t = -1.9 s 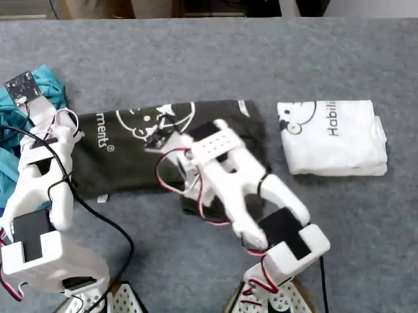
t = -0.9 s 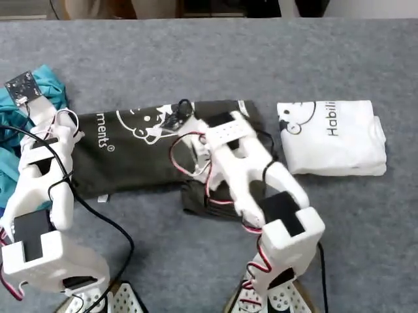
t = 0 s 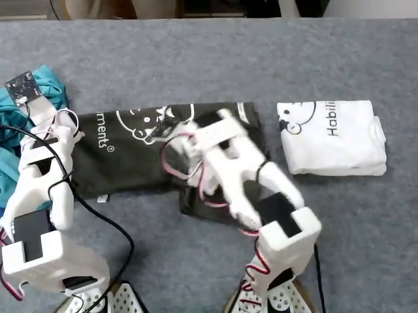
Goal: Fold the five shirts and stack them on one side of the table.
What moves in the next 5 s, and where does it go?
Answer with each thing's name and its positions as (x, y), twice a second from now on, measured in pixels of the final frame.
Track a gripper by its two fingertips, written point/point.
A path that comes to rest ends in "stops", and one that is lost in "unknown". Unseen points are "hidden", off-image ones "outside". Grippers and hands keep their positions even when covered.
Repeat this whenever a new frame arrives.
dark green printed T-shirt: (167, 154) (167, 154) (166, 154) (165, 153) (165, 152) (157, 147) (153, 145) stops
right gripper: (205, 191)/(221, 184) (209, 207)/(224, 199) (212, 213)/(224, 205) (212, 203)/(220, 198) (212, 194)/(217, 190) (204, 160)/(209, 157) (198, 139)/(204, 136) (194, 137)/(202, 133) (189, 136)/(201, 130) (194, 123)/(211, 116) (226, 119)/(244, 112)

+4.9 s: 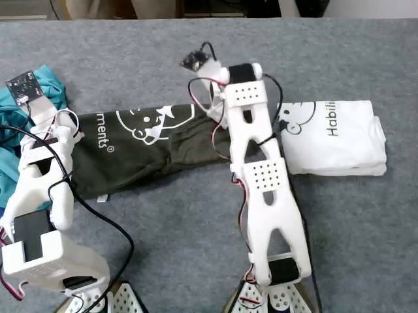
left gripper: (69, 150)/(65, 152) (69, 150)/(65, 152) (64, 146)/(58, 150) (62, 154)/(49, 162) (61, 156)/(43, 171) (66, 160)/(47, 176) (66, 154)/(49, 172) (70, 157)/(59, 167) (72, 156)/(65, 161) (70, 149)/(64, 154) (67, 138)/(63, 141)
right gripper: (222, 127)/(238, 120) (243, 87)/(265, 81) (277, 131)/(302, 120) (271, 181)/(297, 168) stops

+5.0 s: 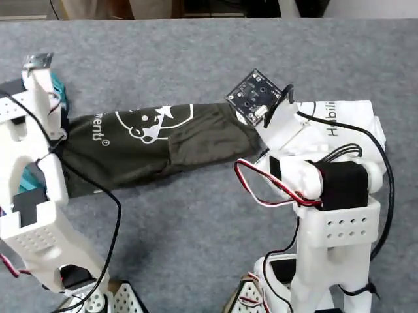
dark green printed T-shirt: (152, 145) (155, 143) (151, 145) (150, 145) (150, 145) (152, 145) (159, 144) (178, 139) (190, 137) (199, 135) (201, 134)
left gripper: (67, 138)/(63, 141) (101, 125)/(97, 128) (67, 140)/(63, 143) (71, 149)/(66, 153) (74, 158)/(69, 162) (80, 165)/(75, 168) (92, 160)/(87, 162) (144, 142)/(139, 144) (186, 135)/(181, 137) (224, 130)/(218, 132) (229, 114)/(219, 120)
right gripper: (271, 181)/(297, 168) (271, 181)/(297, 168) (270, 179)/(295, 165) (270, 179)/(295, 165) (270, 179)/(295, 165) (270, 179)/(295, 165) (270, 179)/(295, 165) (270, 179)/(295, 165) (277, 179)/(300, 166) (286, 180)/(307, 168) (287, 181)/(308, 168)

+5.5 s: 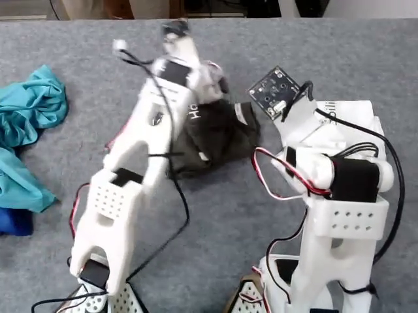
dark green printed T-shirt: (201, 134) (201, 134) (202, 133) (202, 133) (202, 133) (202, 133) (203, 133) (205, 134) (206, 134) (207, 134) (211, 132)
left gripper: (227, 95)/(212, 106) (97, 95)/(85, 103) (92, 139)/(81, 143) (99, 157)/(89, 160) stops
right gripper: (287, 181)/(308, 168) (243, 141)/(261, 130) (207, 133)/(221, 124) (200, 134)/(213, 126) (231, 139)/(243, 132) (210, 133)/(222, 126) (213, 133)/(224, 127) (225, 134)/(236, 129) (233, 128)/(243, 123) (238, 120)/(250, 114) (253, 134)/(264, 129)

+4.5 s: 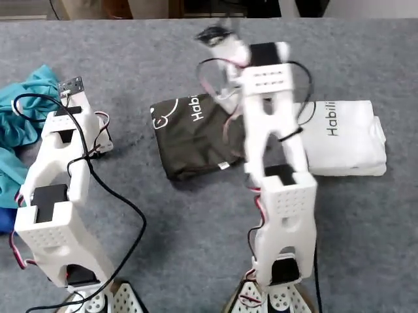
left gripper: (102, 157)/(93, 160) (102, 157)/(93, 160) (131, 126)/(117, 133) (158, 100)/(139, 111) (169, 92)/(147, 104) (150, 93)/(129, 100) (172, 115)/(150, 122) (177, 113)/(160, 123) (171, 115)/(161, 121) (168, 117)/(159, 121) (176, 110)/(156, 119)
right gripper: (238, 120)/(250, 114) (253, 134)/(264, 129) (256, 126)/(268, 120) (256, 121)/(271, 114) (260, 129)/(277, 121) (257, 156)/(282, 145) (236, 160)/(265, 149) (241, 157)/(253, 149) (244, 156)/(250, 152) (244, 155)/(250, 151) (242, 145)/(249, 141)

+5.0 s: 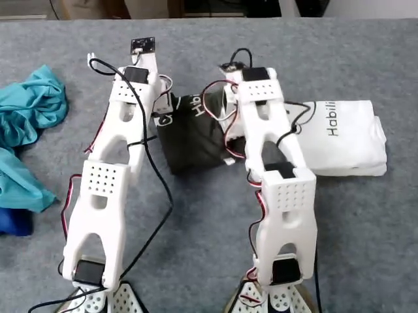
dark green printed T-shirt: (212, 130) (218, 119) (268, 114) (314, 120) (333, 121) (339, 126) (341, 131) stops
white printed T-shirt: (333, 138) (333, 138) (333, 138) (339, 141) (342, 143) stops
left gripper: (176, 110)/(156, 119) (146, 88)/(118, 100) (114, 90)/(87, 106) (108, 91)/(80, 108) (107, 91)/(80, 108) (99, 89)/(73, 107) (63, 108)/(37, 128) (29, 216)/(10, 230) stops
right gripper: (242, 145)/(249, 141) (251, 120)/(257, 117) (302, 122)/(307, 120) (353, 131)/(359, 129) (375, 133)/(381, 131) (384, 139)/(391, 136) (390, 152)/(403, 149) (355, 215)/(369, 211) (321, 270)/(335, 266) (322, 273)/(333, 268) (318, 273)/(329, 268)

